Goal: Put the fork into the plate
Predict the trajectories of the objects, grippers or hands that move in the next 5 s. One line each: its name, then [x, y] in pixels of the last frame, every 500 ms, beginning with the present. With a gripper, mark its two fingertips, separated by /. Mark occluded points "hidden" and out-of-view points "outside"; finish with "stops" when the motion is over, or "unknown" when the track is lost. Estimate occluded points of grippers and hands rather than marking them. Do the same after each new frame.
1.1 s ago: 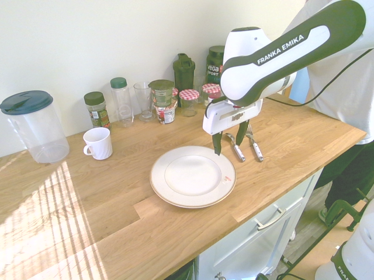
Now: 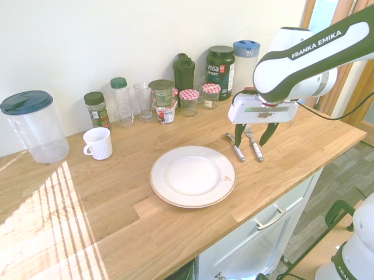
fork with white handle: [254, 143] [254, 143] [254, 143] [254, 143] [254, 143] [254, 143] [255, 143] [254, 142] [256, 135] [236, 131] [222, 143]
robot gripper: [237, 147]/[261, 146] [248, 144]/[272, 145] [248, 146]/[272, 147] [247, 148]/[270, 149] [249, 149]/[266, 149] [251, 150]/[261, 150] [253, 149]/[259, 149] [253, 148]/[259, 148] [255, 141]/[261, 140] [235, 137]/[242, 136] [221, 149]/[227, 147]

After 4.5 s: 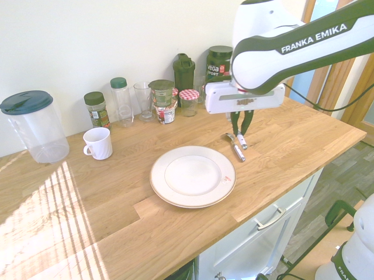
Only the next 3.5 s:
fork with white handle: [237, 131] [223, 142] [208, 153] [199, 163] [192, 171] [191, 174] [193, 174] [194, 173]
robot gripper: [236, 136]/[243, 135] [222, 148]/[228, 146] [208, 159]/[214, 157] [198, 169]/[204, 166] [191, 176]/[197, 173] [190, 179]/[197, 176] [189, 182]/[202, 176] [188, 185]/[207, 176]

